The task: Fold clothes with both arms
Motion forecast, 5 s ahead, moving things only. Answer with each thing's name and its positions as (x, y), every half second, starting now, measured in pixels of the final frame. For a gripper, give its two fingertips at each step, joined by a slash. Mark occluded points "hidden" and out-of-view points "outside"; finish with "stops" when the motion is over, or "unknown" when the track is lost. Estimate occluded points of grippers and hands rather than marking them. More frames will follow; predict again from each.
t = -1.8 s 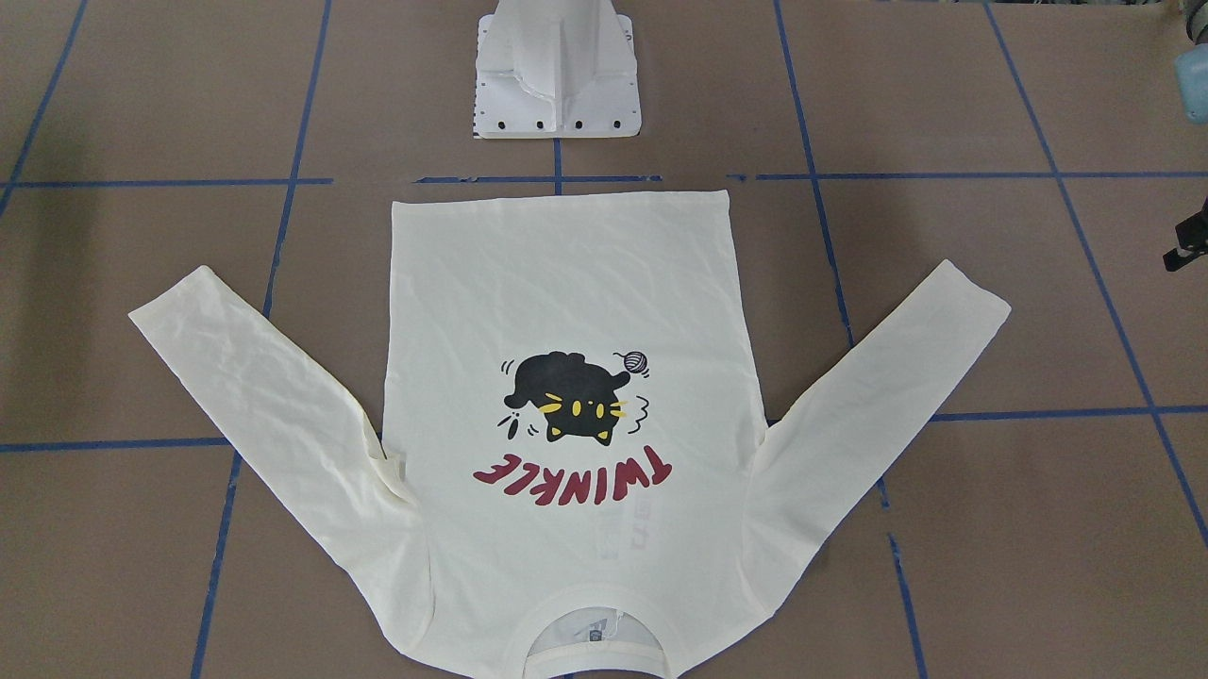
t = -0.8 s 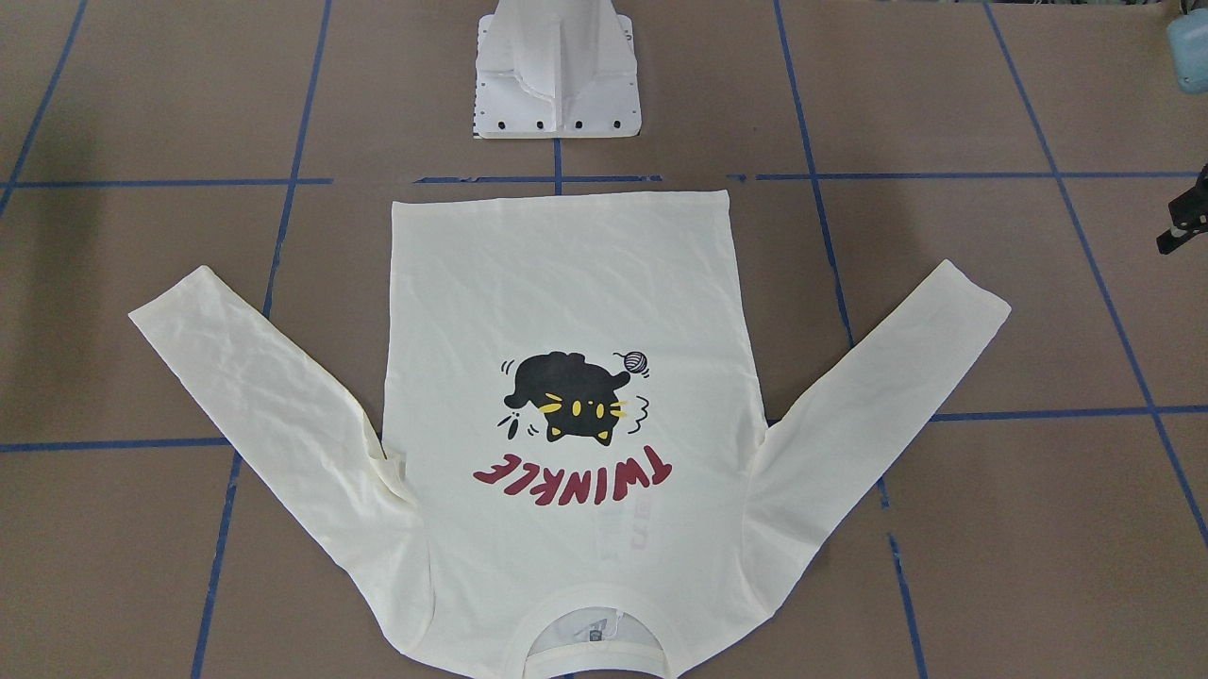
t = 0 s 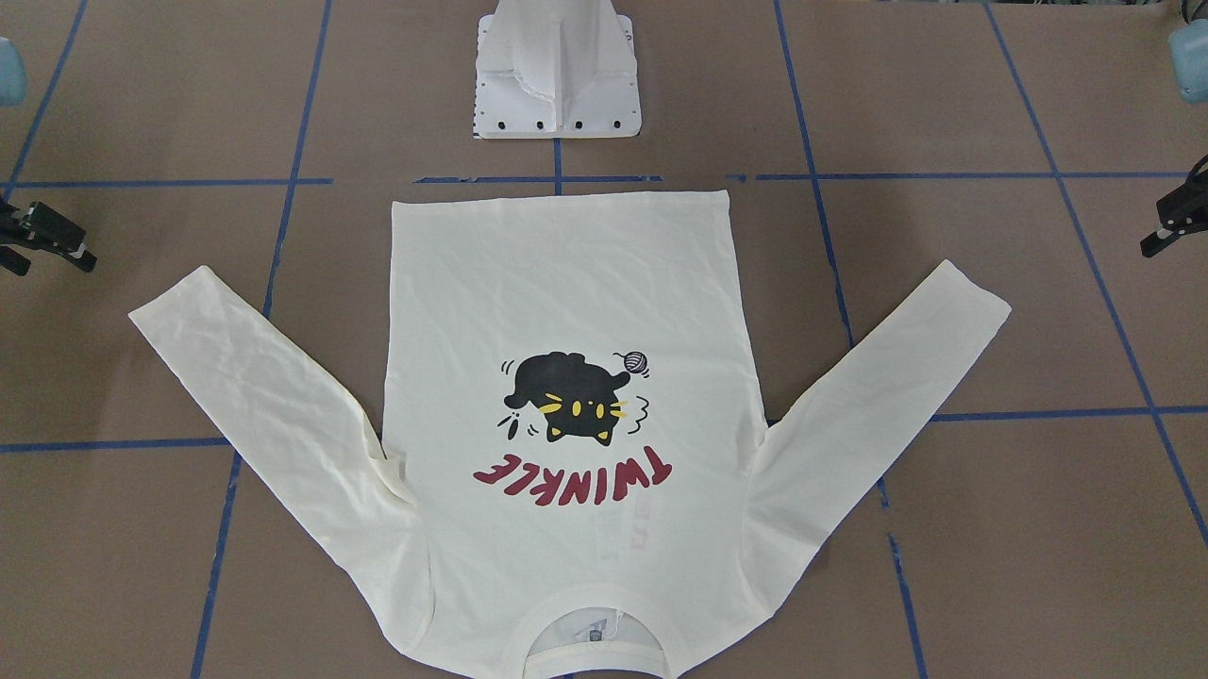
robot's right gripper: (92, 268)/(31, 272) (158, 307)/(103, 303) (170, 313)/(118, 309) (158, 315)/(135, 313) (151, 315)/(151, 315) (150, 315)/(142, 315) (159, 317)/(120, 313) (159, 319)/(125, 315) (150, 320)/(134, 318) (157, 314)/(156, 314) (280, 327)/(279, 327)

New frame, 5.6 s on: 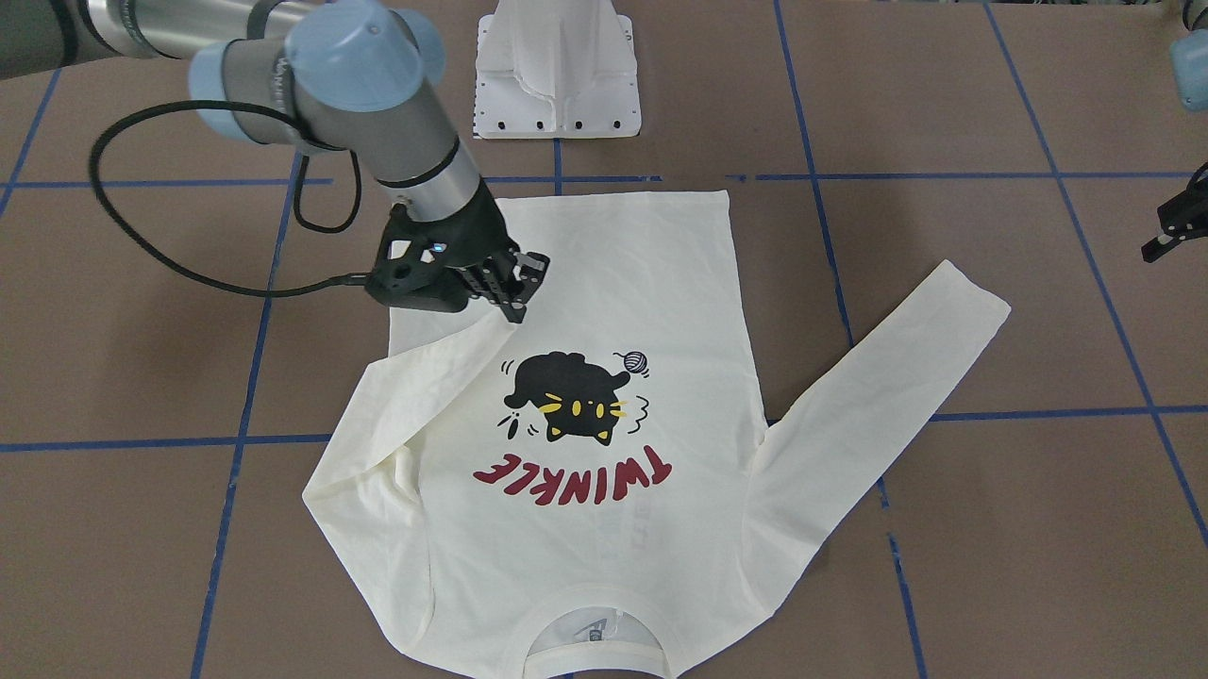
robot's left gripper: outside/(1148, 259) outside/(1148, 259) outside/(1148, 259) (1193, 293)/(1120, 265) (1096, 305)/(1033, 282) (1040, 311)/(985, 296) (1013, 306)/(964, 295) (1018, 301)/(976, 294) (1017, 306)/(977, 301) (1008, 311)/(978, 306) (985, 308)/(984, 308)
robot's right gripper: (517, 317)/(517, 317) (683, 328)/(682, 328) (716, 336)/(715, 336) (742, 346)/(723, 347) (729, 345)/(666, 343) (557, 350)/(494, 344) (382, 340)/(319, 339) (355, 342)/(292, 341) stops

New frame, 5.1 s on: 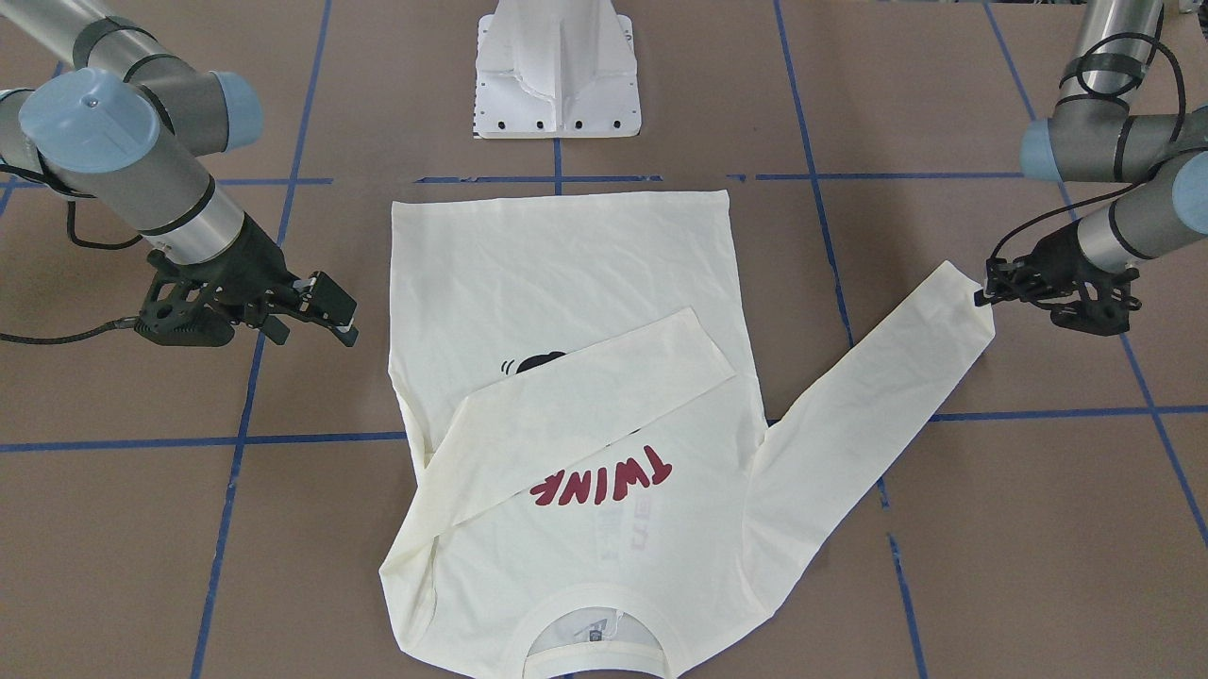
cream long-sleeve cat shirt: (613, 438) (608, 438) (602, 438) (594, 438) (586, 439) (578, 439) stops
robot's left gripper: (978, 304)/(977, 303) (941, 283)/(940, 283) (841, 294)/(840, 294) (617, 286)/(616, 286) (472, 322)/(470, 321) (425, 361)/(423, 361) (419, 356)/(405, 354) (493, 344)/(441, 334) (649, 342)/(602, 329) (691, 347)/(644, 335) (694, 351)/(648, 339)
robot's right gripper: (352, 341)/(289, 340) (333, 336)/(270, 334) (250, 321)/(185, 321) (204, 320)/(137, 320) (189, 315)/(123, 314) (185, 314)/(118, 312) (184, 313)/(117, 311) (233, 299)/(170, 296) (359, 251)/(306, 243) (411, 215)/(370, 204) (424, 211)/(384, 198)

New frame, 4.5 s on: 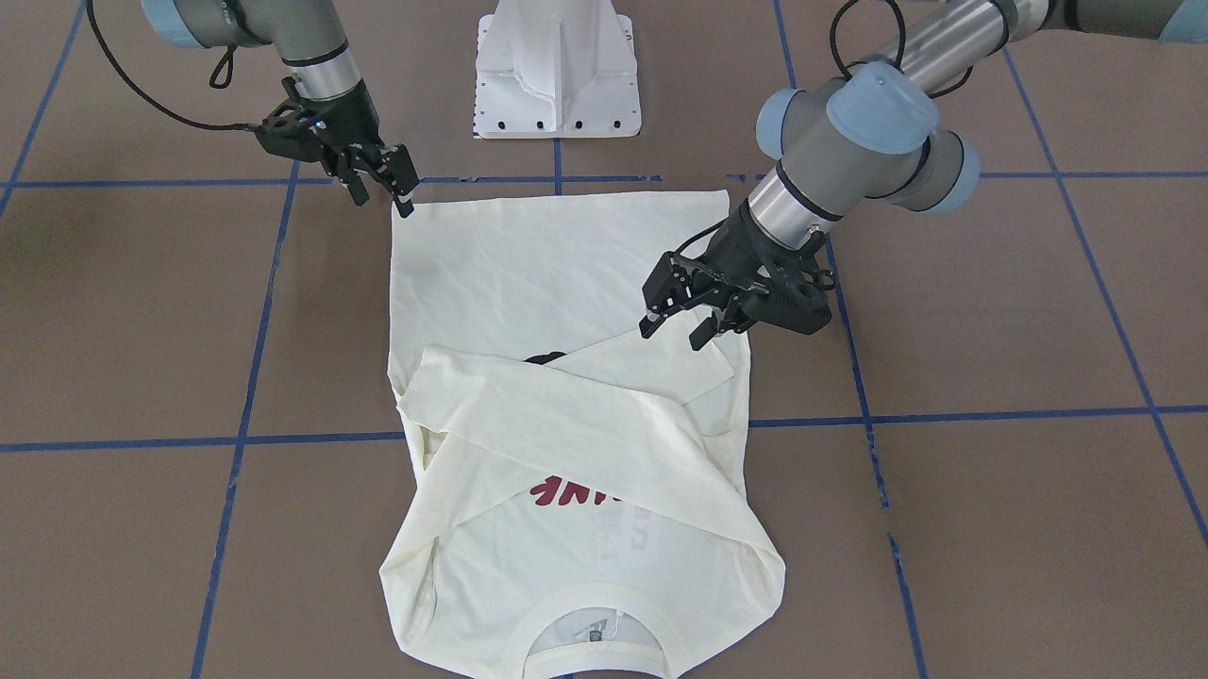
robot's left gripper: (690, 347)/(643, 334) (694, 350)/(648, 339) (693, 350)/(647, 338) (693, 350)/(647, 338) (694, 350)/(648, 338) (725, 325)/(683, 321) (756, 248)/(720, 249) (737, 208)/(705, 217) (732, 196)/(703, 207) (725, 198)/(708, 205) (712, 195)/(711, 195)
robot's right gripper: (409, 217)/(367, 205) (424, 211)/(383, 198) (419, 214)/(383, 202) (418, 215)/(385, 203) (407, 208)/(401, 206) (406, 202)/(406, 202) stops

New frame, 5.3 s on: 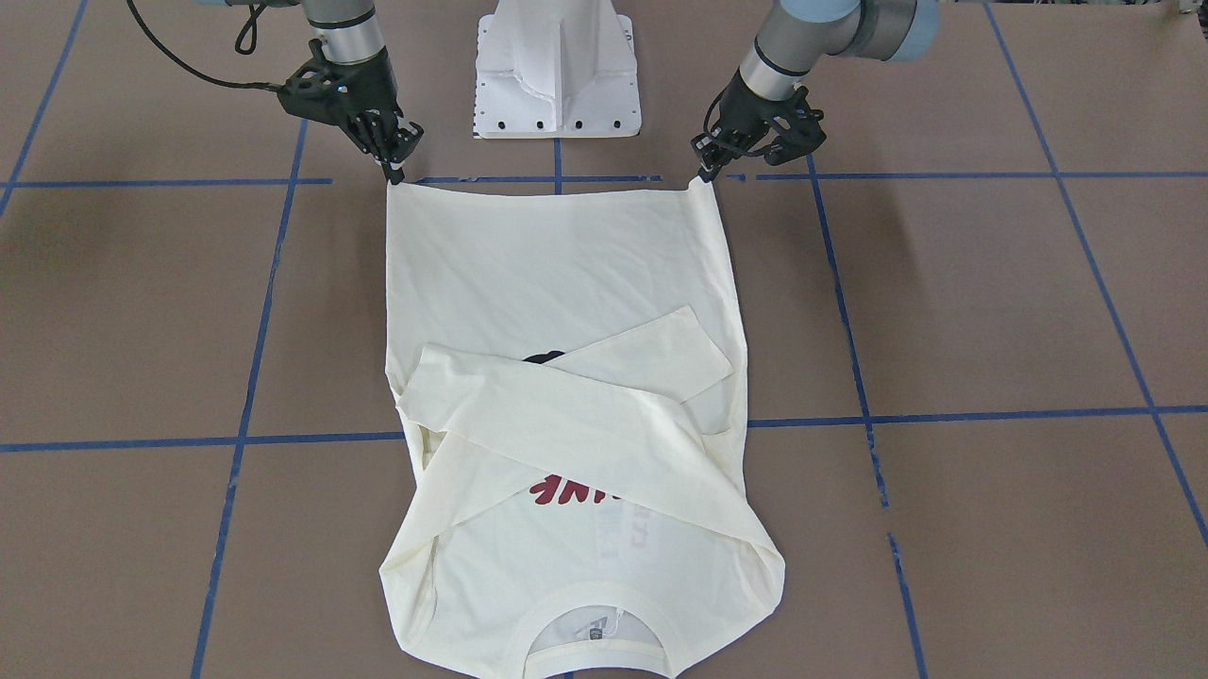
cream long-sleeve cat shirt: (572, 436) (554, 386) (538, 341) (538, 361) (539, 400) (540, 423) (540, 432) stops
robot's left gripper: (704, 181)/(704, 181) (687, 124)/(687, 124) (679, 85)/(678, 86) (688, 180)/(687, 180) (714, 292)/(714, 292) (729, 385)/(729, 386) (740, 435)/(739, 436) (740, 452)/(739, 453) (769, 472)/(750, 478) (770, 435)/(739, 441) (775, 400)/(742, 404)
robot's right gripper: (398, 184)/(398, 184) (384, 114)/(383, 114) (365, 108)/(364, 108) (345, 187)/(345, 187) (331, 316)/(330, 315) (335, 423)/(334, 423) (332, 483)/(332, 483) (324, 496)/(323, 495) (329, 501)/(326, 500) (355, 442)/(313, 427) (371, 358)/(326, 335)

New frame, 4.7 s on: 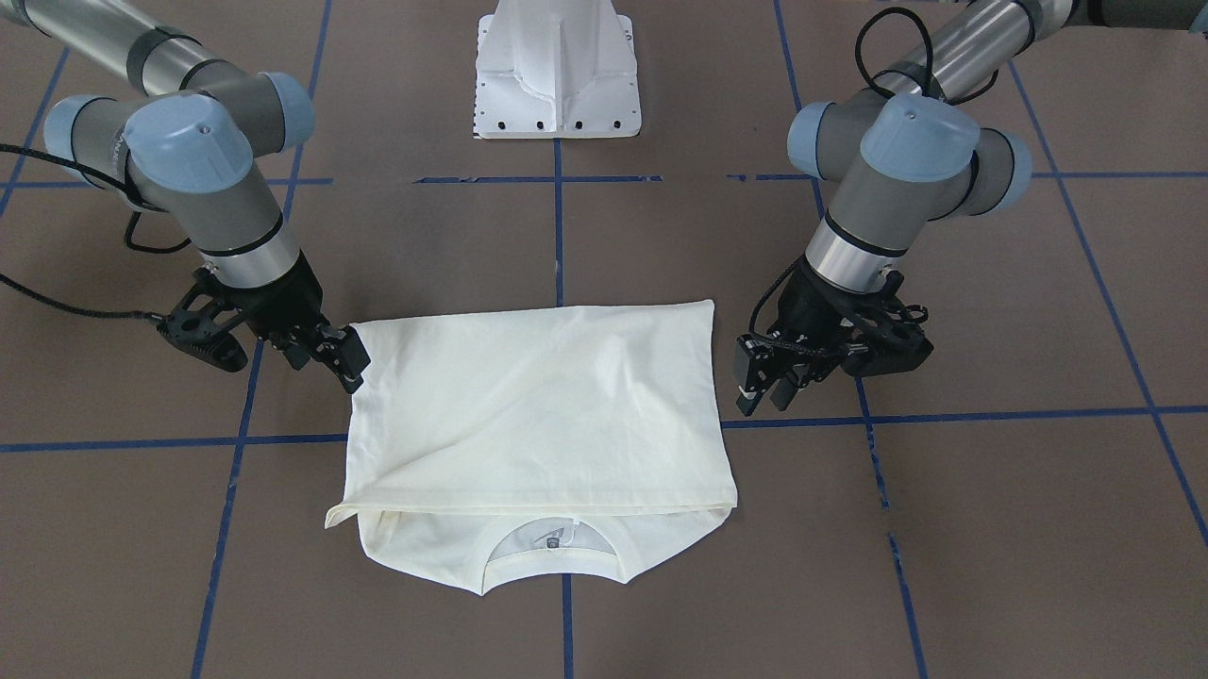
cream long-sleeve cat shirt: (540, 439) (540, 439) (540, 439) (540, 439) (535, 435) (484, 387) (446, 291) stops
robot's left gripper: (775, 409)/(743, 414) (774, 399)/(742, 402) (772, 398)/(740, 402) (773, 399)/(741, 403) (775, 400)/(742, 404) (770, 393)/(738, 396) (747, 360)/(714, 360) (693, 311)/(658, 314) (657, 277)/(629, 287) (652, 278)/(627, 289) (648, 285)/(629, 294)
robot's right gripper: (354, 393)/(306, 372) (385, 348)/(342, 324) (384, 342)/(343, 319) (373, 338)/(357, 329) (366, 326)/(365, 325) (345, 232)/(344, 232) (380, 106)/(378, 105) (399, 88)/(376, 79) (364, 192)/(314, 170) (326, 250)/(273, 227) (322, 256)/(269, 232)

